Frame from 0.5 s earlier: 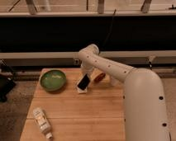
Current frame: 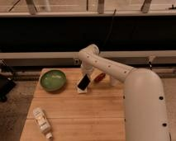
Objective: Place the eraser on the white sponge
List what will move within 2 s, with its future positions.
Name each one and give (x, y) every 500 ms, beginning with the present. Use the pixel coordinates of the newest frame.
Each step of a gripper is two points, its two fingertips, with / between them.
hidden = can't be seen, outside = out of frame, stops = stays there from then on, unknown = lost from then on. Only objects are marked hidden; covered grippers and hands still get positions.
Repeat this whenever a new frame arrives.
black eraser: (84, 82) (84, 82) (83, 83) (81, 83) (80, 83)
robot's right gripper: (87, 80)/(85, 79) (87, 80)/(85, 79) (86, 80)/(84, 79) (88, 83)/(78, 78) (90, 84)/(76, 77)

